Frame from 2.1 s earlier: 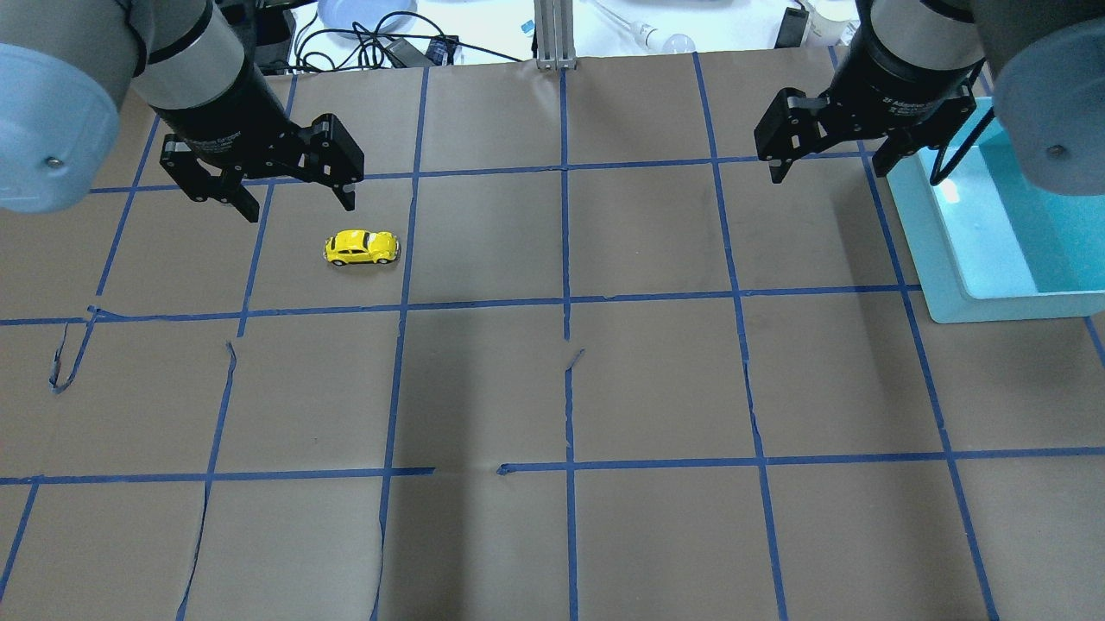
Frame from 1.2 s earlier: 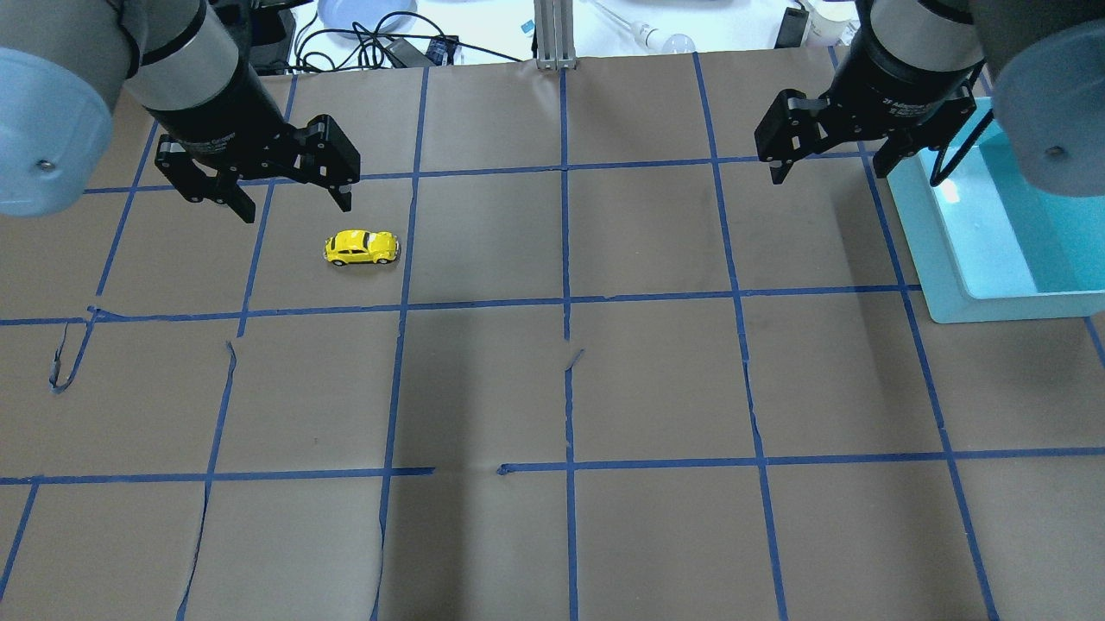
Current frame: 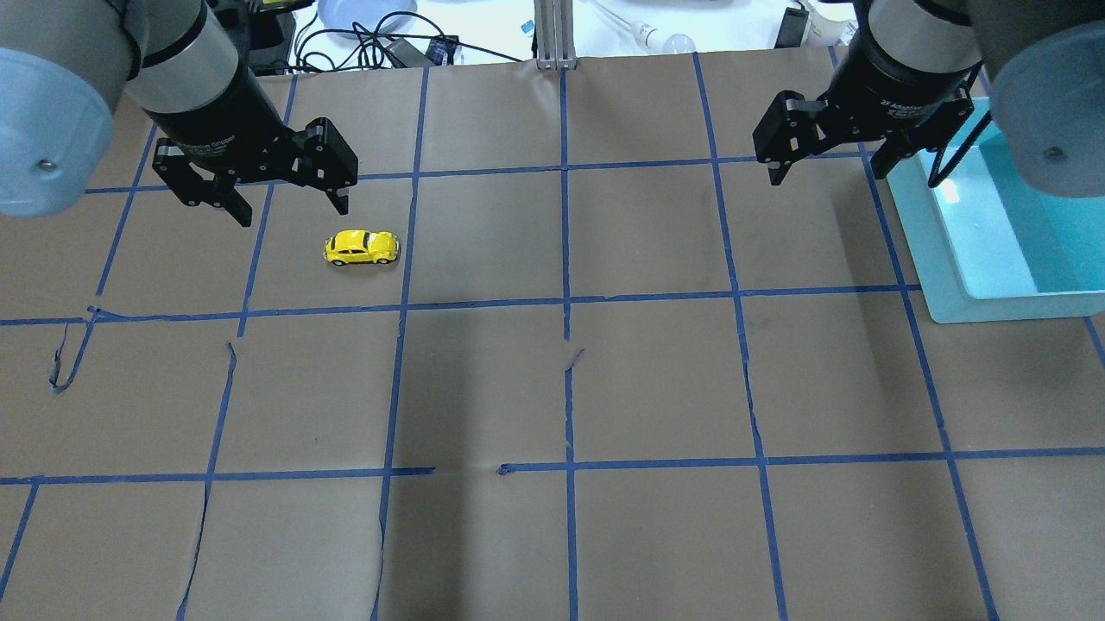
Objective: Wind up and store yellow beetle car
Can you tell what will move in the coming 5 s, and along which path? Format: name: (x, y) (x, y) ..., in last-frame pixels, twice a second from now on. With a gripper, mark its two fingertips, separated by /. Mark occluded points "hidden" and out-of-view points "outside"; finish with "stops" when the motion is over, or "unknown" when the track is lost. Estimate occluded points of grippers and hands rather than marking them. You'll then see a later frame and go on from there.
robot's left gripper: (254, 219)/(342, 206) (245, 219)/(333, 204) (245, 218)/(332, 203) (244, 222)/(330, 204) (248, 226)/(330, 201) (270, 227)/(331, 181) (300, 249)/(335, 193) (327, 252)/(349, 199) (341, 263)/(359, 213) (347, 265)/(363, 216) (350, 271)/(367, 223)

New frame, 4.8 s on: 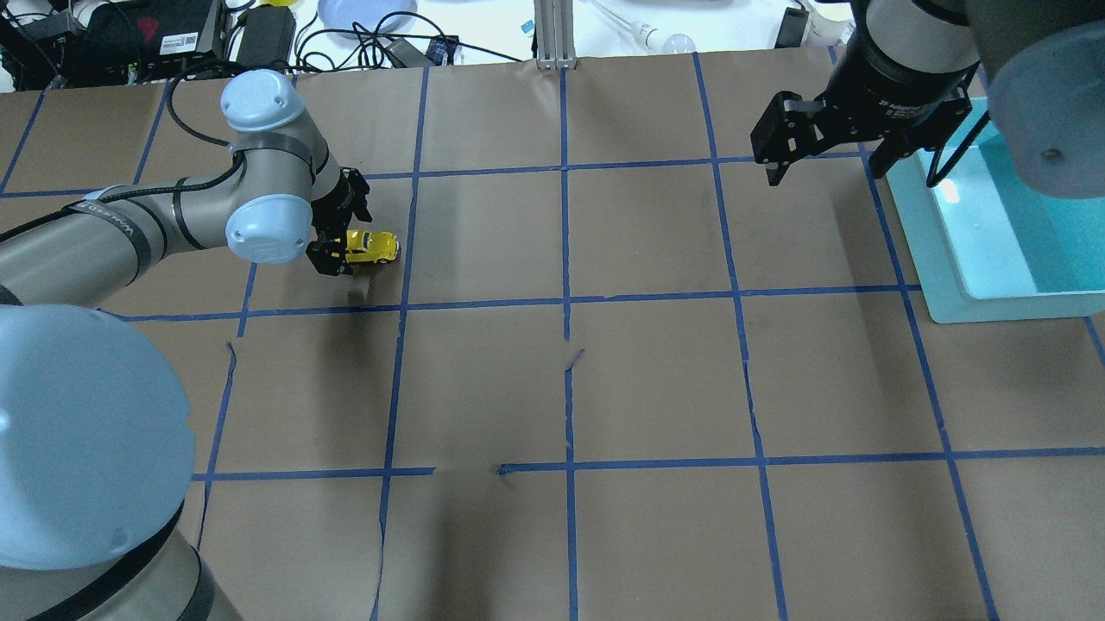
yellow beetle toy car: (361, 248) (362, 248) (364, 238) (404, 232) (433, 229) (433, 235) (418, 240) (388, 241) (359, 242) (335, 244) (310, 246)
robot's left gripper: (350, 270)/(366, 222) (355, 263)/(365, 234) (357, 253)/(364, 228) (401, 241)/(402, 216) (439, 244)/(437, 220) (435, 249)/(434, 224) (416, 255)/(417, 231) (389, 254)/(391, 230) (355, 256)/(360, 232) (326, 259)/(332, 235) (295, 260)/(301, 236)

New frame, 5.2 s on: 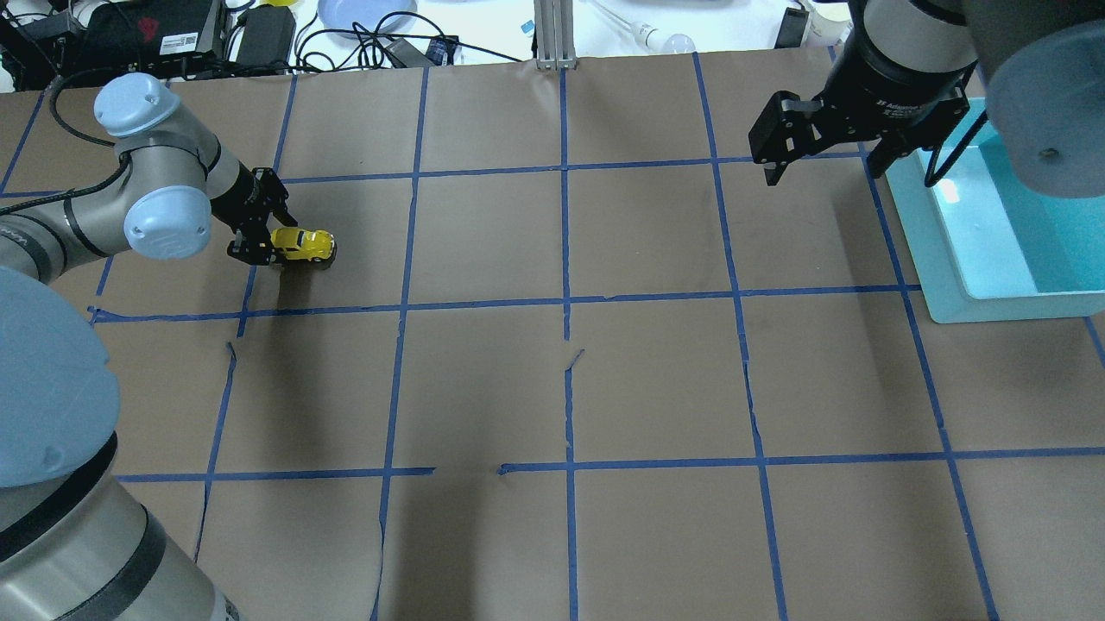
yellow beetle toy car: (299, 247) (480, 247) (764, 246) (845, 255) stops
robot's left gripper: (284, 261)/(293, 226) (274, 248)/(286, 196) (242, 216)/(272, 162) (180, 175)/(234, 127) (171, 145)/(245, 109) (238, 129)/(319, 108) (239, 146)/(325, 136) (233, 196)/(320, 187) (228, 207)/(316, 201) stops
robot's right gripper: (777, 174)/(871, 167) (777, 173)/(872, 166) (778, 175)/(872, 168) (778, 173)/(873, 166) (775, 168)/(867, 159) (803, 157)/(893, 158) (826, 157)/(902, 186) (828, 172)/(879, 216) (838, 193)/(878, 237) (845, 214)/(879, 260) (846, 217)/(877, 264)

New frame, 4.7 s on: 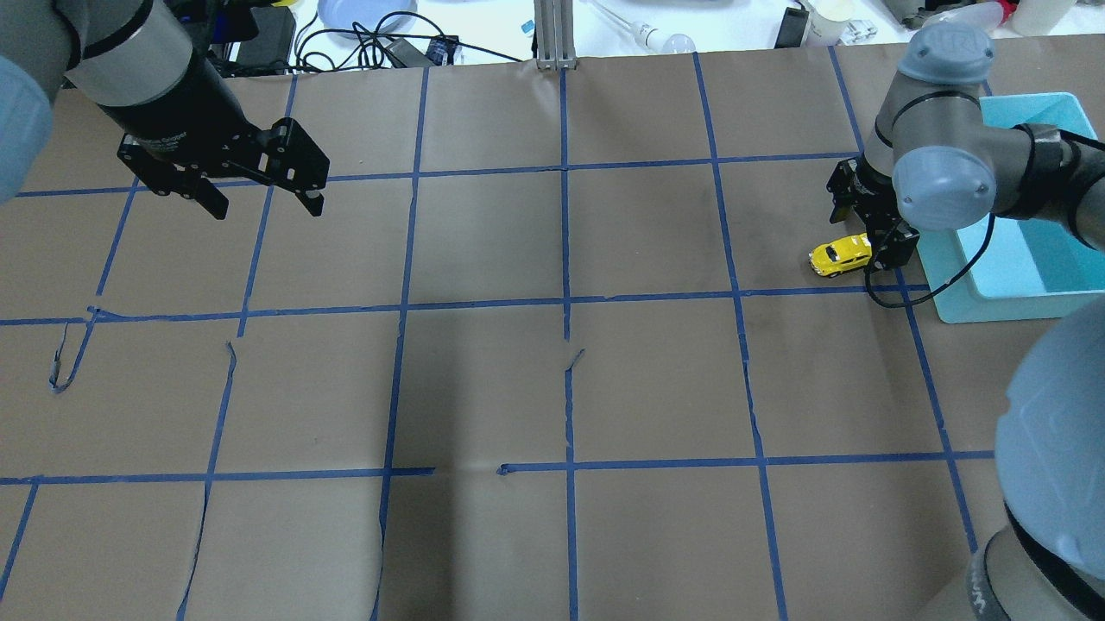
yellow beetle toy car: (848, 255) (848, 255) (848, 255) (848, 254) (848, 251) (852, 225) (871, 195) (926, 196) (982, 196) (1025, 198) (1013, 208)
robot's right gripper: (845, 218)/(877, 264) (845, 220)/(876, 267) (846, 229)/(874, 274) (847, 232)/(869, 267) (849, 238)/(866, 260) (852, 209)/(869, 233) (868, 165)/(891, 188) (956, 153)/(990, 168) (1013, 176)/(1048, 178) (1010, 193)/(1042, 191) (997, 206)/(1030, 204)

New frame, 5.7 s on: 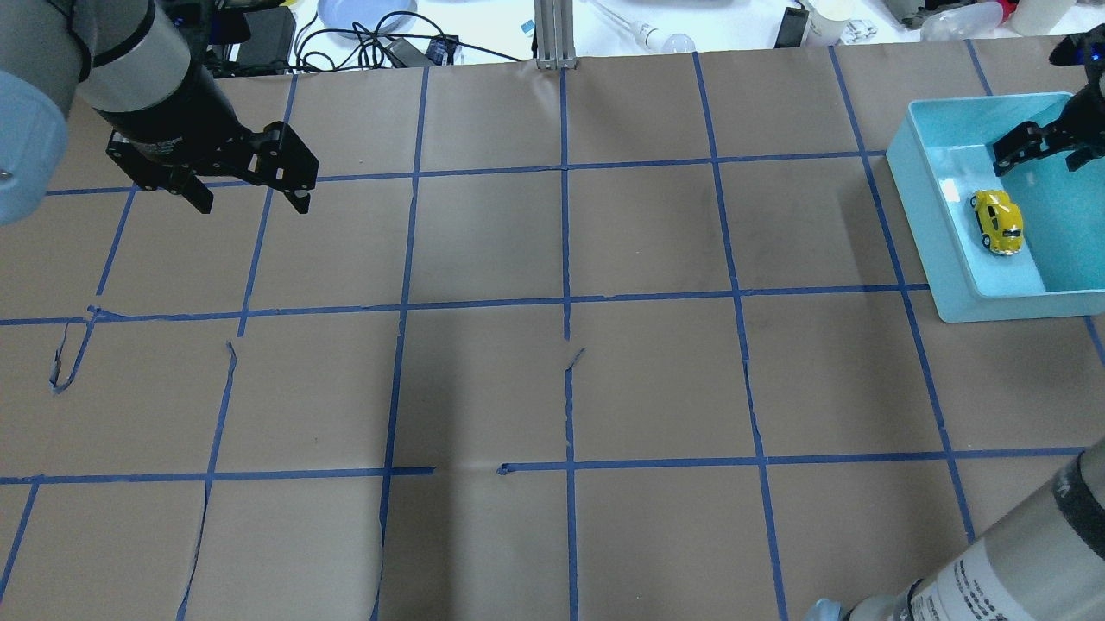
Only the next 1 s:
robot's right gripper: (1004, 167)/(1071, 163) (975, 112)/(1054, 112) (814, 114)/(895, 104)

